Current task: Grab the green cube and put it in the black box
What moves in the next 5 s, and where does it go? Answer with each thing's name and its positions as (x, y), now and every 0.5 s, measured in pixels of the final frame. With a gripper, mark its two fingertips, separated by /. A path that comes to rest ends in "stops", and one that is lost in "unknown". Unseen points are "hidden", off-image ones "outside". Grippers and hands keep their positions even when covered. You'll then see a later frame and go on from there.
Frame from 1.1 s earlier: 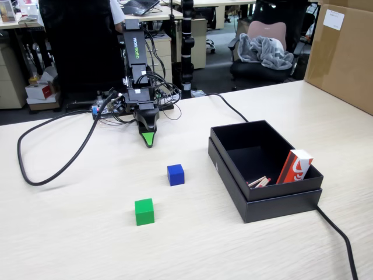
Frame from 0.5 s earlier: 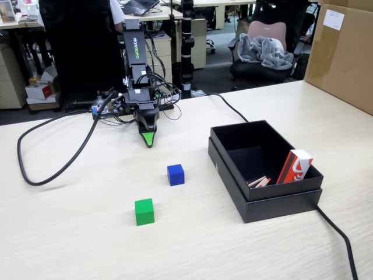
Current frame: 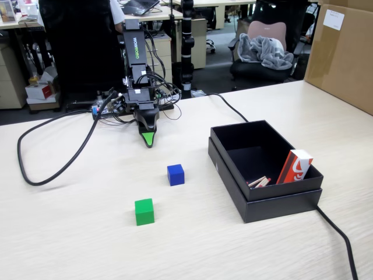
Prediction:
green cube: (145, 212) (145, 212) (145, 212) (145, 212) (145, 212) (145, 212) (145, 212) (145, 212) (144, 209) (145, 178) (190, 122)
black robot gripper: (150, 146)/(150, 131) (150, 146)/(150, 131) (145, 144)/(145, 136) (130, 148)/(129, 140) (136, 160)/(136, 164) (143, 187)/(144, 196) (145, 199)/(147, 213) (144, 203)/(145, 220) (142, 206)/(143, 220) (144, 179)/(145, 189) (187, 129)/(196, 130)

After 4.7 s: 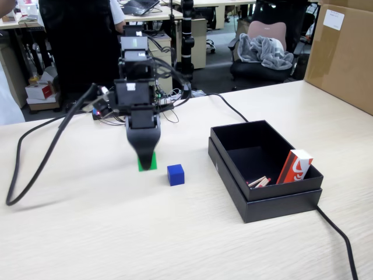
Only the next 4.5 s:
green cube: (146, 158) (219, 97) (240, 133) (243, 149) (247, 157) stops
black robot gripper: (146, 160)/(146, 169) (214, 108)/(229, 103) (235, 139)/(249, 140) (238, 153)/(251, 156) (237, 151)/(256, 147) (209, 144)/(223, 133) (174, 137)/(181, 120) (153, 138)/(155, 118) (154, 147)/(155, 129) (155, 148)/(156, 130)

